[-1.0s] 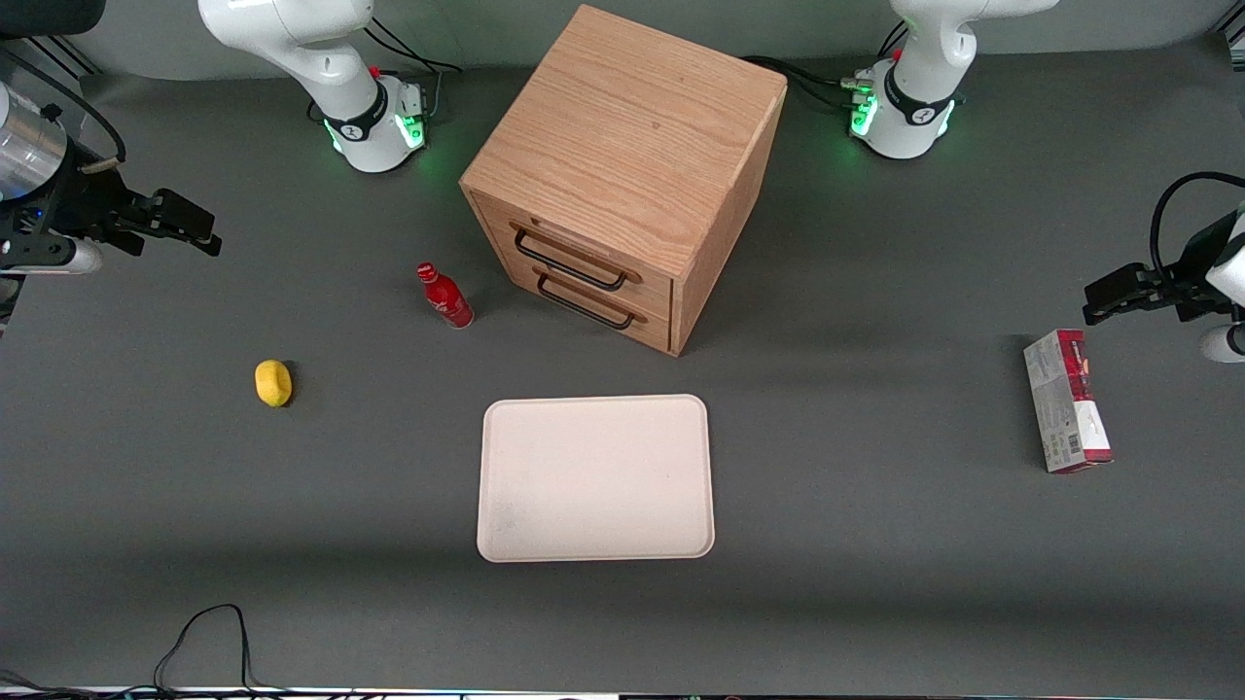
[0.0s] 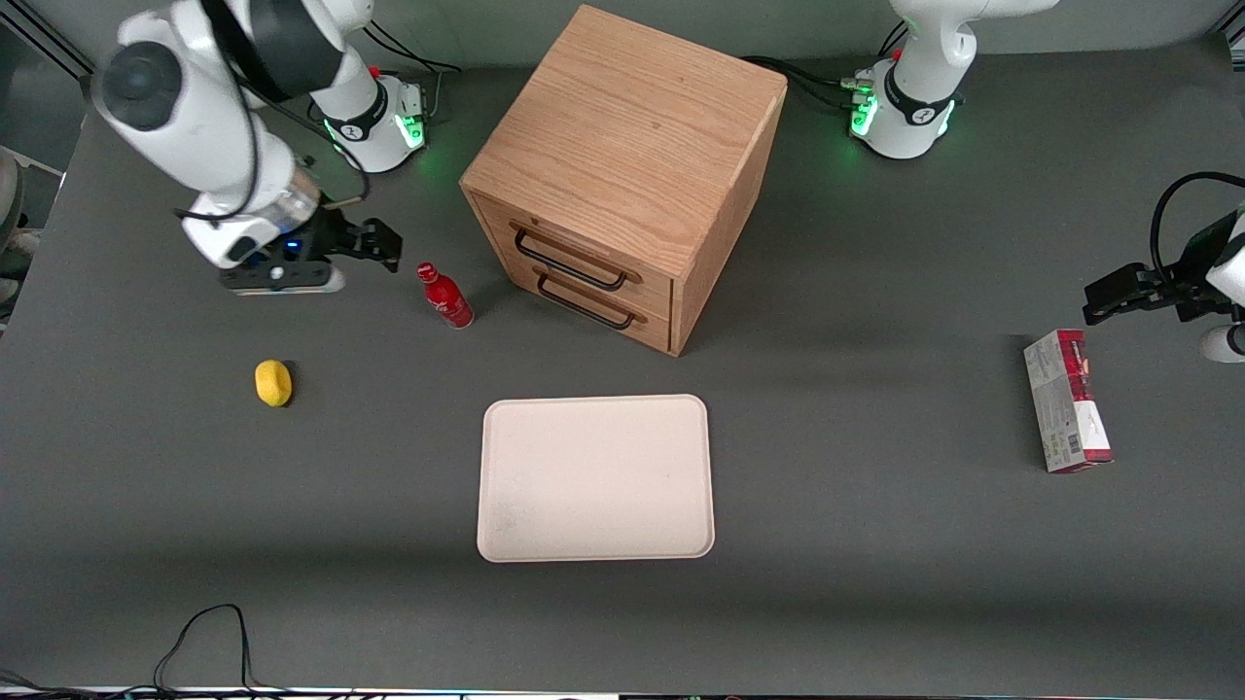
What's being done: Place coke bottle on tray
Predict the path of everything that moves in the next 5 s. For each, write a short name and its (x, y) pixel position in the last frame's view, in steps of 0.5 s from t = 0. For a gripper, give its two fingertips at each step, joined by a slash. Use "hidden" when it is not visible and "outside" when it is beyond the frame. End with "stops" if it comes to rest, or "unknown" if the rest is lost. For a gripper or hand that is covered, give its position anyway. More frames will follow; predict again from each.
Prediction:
red coke bottle: (445, 296) (445, 296) (445, 296) (446, 297) (449, 307) (439, 305) (436, 362) (436, 439) (474, 491) (500, 512) (504, 510)
gripper: (328, 268)/(390, 266) (390, 271)/(445, 269) (398, 277)/(451, 275) (420, 279)/(444, 278) (425, 284)/(443, 283) (415, 277)/(436, 275) (368, 312)/(393, 310) (391, 417)/(415, 413) (453, 487)/(476, 482) (473, 499)/(493, 494) (480, 498)/(502, 492)

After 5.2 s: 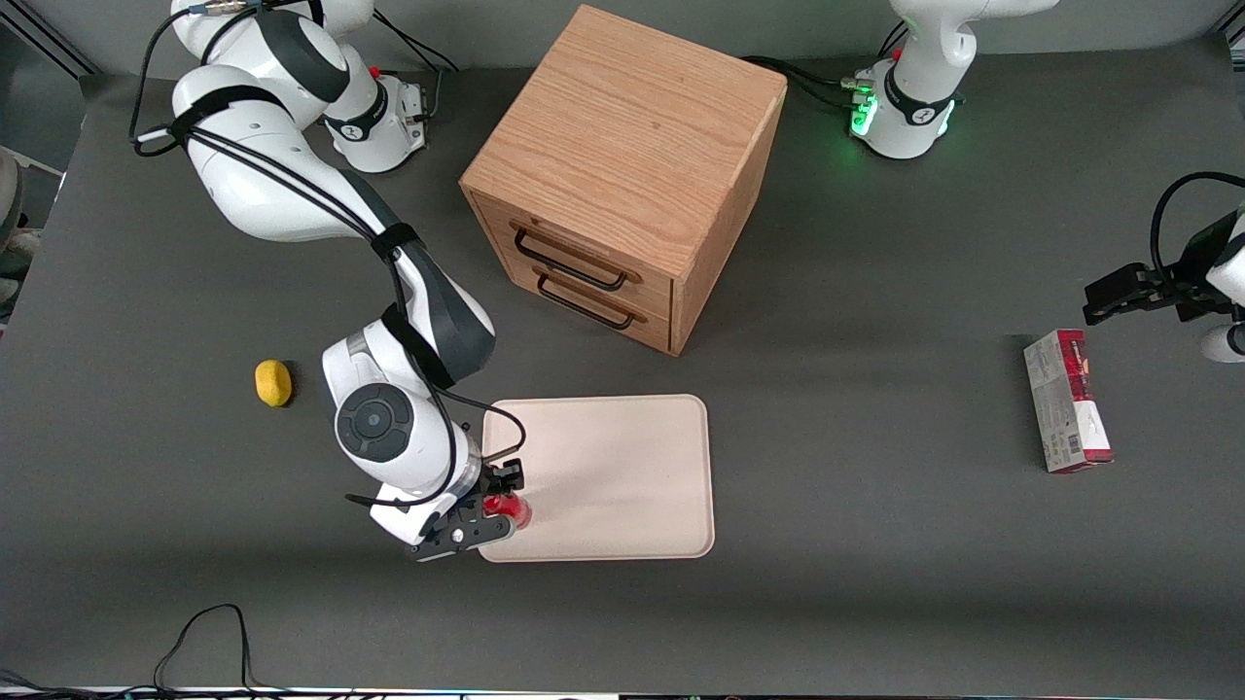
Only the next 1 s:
gripper: (473, 501)/(508, 493) (434, 497)/(498, 481) (284, 393)/(349, 390)

